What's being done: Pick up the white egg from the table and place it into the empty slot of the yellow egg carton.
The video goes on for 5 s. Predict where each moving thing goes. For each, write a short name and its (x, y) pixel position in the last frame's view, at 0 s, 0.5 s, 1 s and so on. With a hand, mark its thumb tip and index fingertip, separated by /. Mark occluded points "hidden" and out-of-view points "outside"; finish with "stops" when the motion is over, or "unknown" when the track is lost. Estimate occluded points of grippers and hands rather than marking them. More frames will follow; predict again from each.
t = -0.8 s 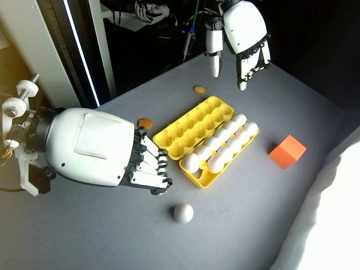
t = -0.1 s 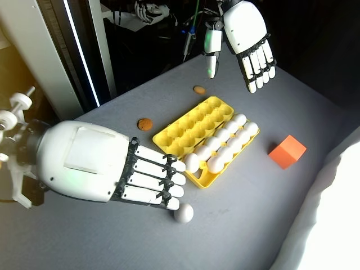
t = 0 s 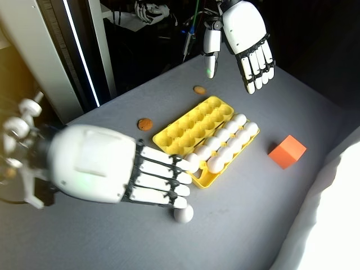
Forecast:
left robot hand: (136, 163)/(192, 166) (141, 206)/(186, 212) (164, 208)/(205, 214) (170, 210)/(208, 216) (174, 211)/(207, 216) (174, 211)/(201, 214) (178, 211)/(199, 213) (187, 208)/(207, 211) (195, 206)/(215, 208) (206, 179)/(227, 181) (202, 177)/(223, 178)

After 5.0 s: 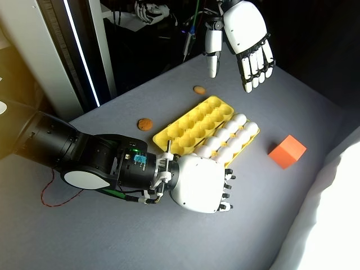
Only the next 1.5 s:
left robot hand: (202, 177)/(223, 178) (201, 178)/(229, 179) (201, 180)/(235, 184) (202, 181)/(240, 187)

